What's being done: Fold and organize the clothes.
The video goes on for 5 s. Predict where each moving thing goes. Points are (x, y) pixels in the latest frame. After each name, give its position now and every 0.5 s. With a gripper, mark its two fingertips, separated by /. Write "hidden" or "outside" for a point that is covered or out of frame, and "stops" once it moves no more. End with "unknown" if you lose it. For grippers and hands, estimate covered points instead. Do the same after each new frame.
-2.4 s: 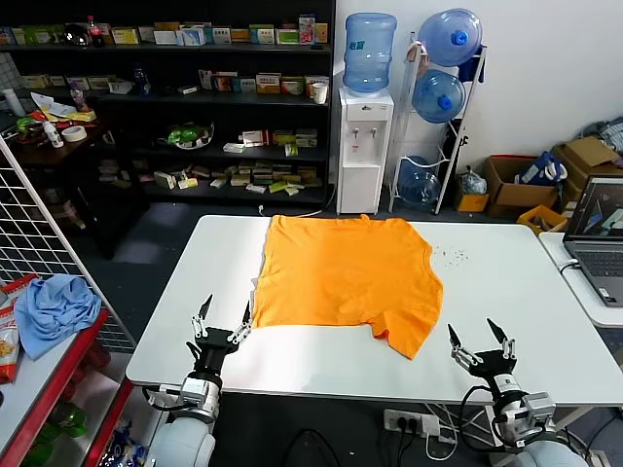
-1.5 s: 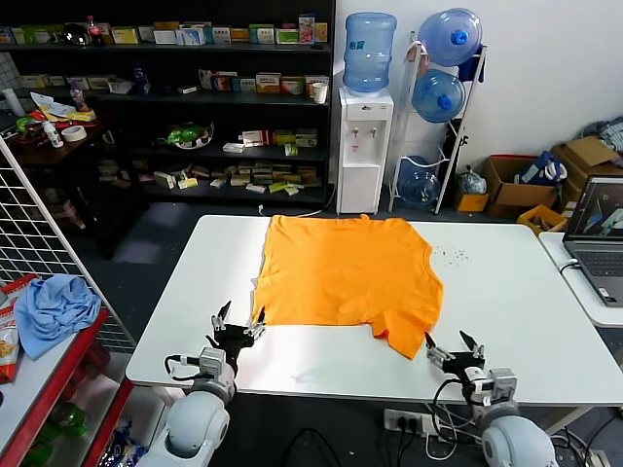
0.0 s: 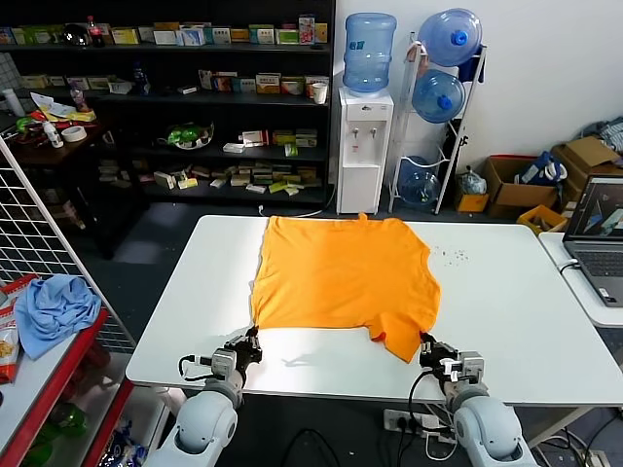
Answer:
orange T-shirt: (348, 277) (352, 295) (356, 312) (357, 305) (356, 295) (356, 293) (356, 294) (356, 294) (357, 299) (358, 309) (361, 323)
left gripper: (254, 327)/(258, 328) (249, 338)/(253, 339) (244, 350)/(248, 350) (251, 328)/(254, 328) (258, 302)/(263, 304) (253, 298)/(268, 302) (243, 314)/(269, 319) (245, 322)/(266, 327) (249, 331)/(258, 332) (249, 345)/(253, 346) (249, 364)/(258, 367)
right gripper: (421, 333)/(424, 333) (438, 351)/(442, 351) (456, 369)/(460, 369) (457, 345)/(461, 345) (448, 317)/(454, 316) (436, 312)/(453, 310) (436, 332)/(465, 326) (445, 345)/(465, 340) (456, 349)/(463, 348) (467, 357)/(471, 356) (468, 371)/(477, 367)

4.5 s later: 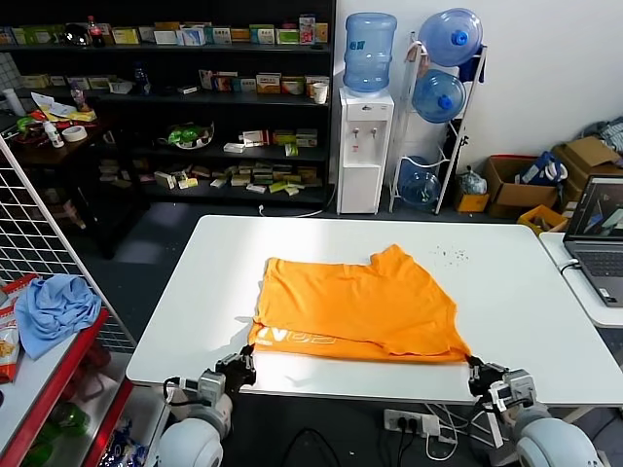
orange T-shirt: (358, 309) (361, 323) (361, 323) (361, 323) (361, 323) (361, 323) (358, 322) (351, 321) (348, 329) (350, 339) (351, 341)
left gripper: (249, 345)/(253, 346) (249, 364)/(258, 367) (240, 328)/(273, 336) (251, 284)/(282, 292) (258, 264)/(286, 270) (266, 271)/(280, 274) (265, 276)/(271, 277) (252, 278)/(257, 280) (249, 296)/(253, 298) (252, 321)/(259, 325) (252, 333)/(262, 336)
right gripper: (467, 357)/(471, 356) (468, 371)/(477, 367) (451, 340)/(485, 333) (426, 288)/(458, 284) (417, 261)/(446, 258) (405, 264)/(419, 262) (402, 267)/(406, 265) (411, 268)/(414, 266) (427, 291)/(430, 289) (435, 322)/(443, 320) (430, 337)/(446, 333)

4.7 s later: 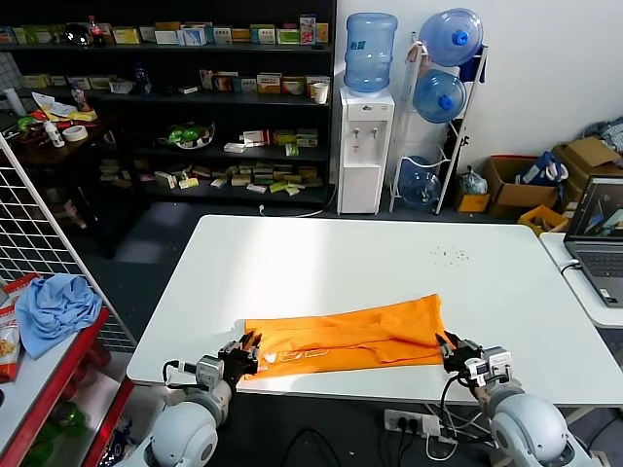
orange T-shirt: (350, 341) (351, 341) (351, 341) (334, 338) (290, 330) (277, 325) (298, 326) (306, 328) stops
left gripper: (253, 331)/(262, 335) (252, 335)/(262, 337) (251, 340)/(263, 340) (236, 335)/(245, 335) (201, 315)/(205, 316) (212, 302)/(216, 302) (279, 305)/(286, 305) (329, 307)/(343, 310) (307, 300)/(336, 306) (261, 313)/(292, 318) (246, 319)/(275, 321)
right gripper: (435, 334)/(445, 331) (427, 339)/(446, 334) (419, 345)/(448, 337) (414, 346)/(449, 336) (412, 340)/(449, 331) (415, 335)/(452, 326) (421, 331)/(458, 323) (421, 328)/(458, 320) (417, 329)/(454, 321) (417, 334)/(454, 325) (419, 336)/(456, 327)

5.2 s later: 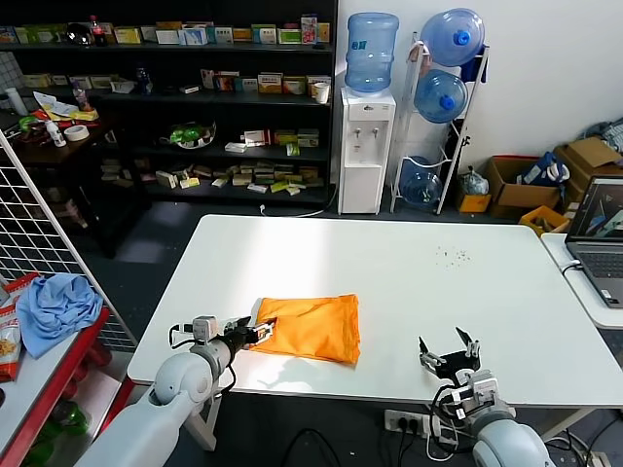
orange T-shirt: (308, 328) (308, 327) (281, 325) (200, 310) (121, 292) (134, 296) (184, 298) (246, 302) (300, 306) (308, 309) (308, 309)
left gripper: (251, 316)/(276, 318) (262, 320)/(273, 320) (240, 318)/(245, 318) (159, 298)/(164, 299) (96, 270)/(99, 273) (120, 271)/(124, 274) (205, 286)/(209, 288) (290, 300)/(296, 301) (347, 300)/(361, 301) (321, 287)/(350, 290) (270, 288)/(304, 294)
right gripper: (420, 337)/(456, 327) (417, 335)/(453, 325) (411, 332)/(447, 322) (401, 327)/(437, 316) (395, 326)/(430, 314) (397, 332)/(432, 321) (412, 337)/(447, 327) (428, 342)/(464, 333) (439, 344)/(476, 335) (438, 333)/(476, 326) (437, 321)/(476, 315)

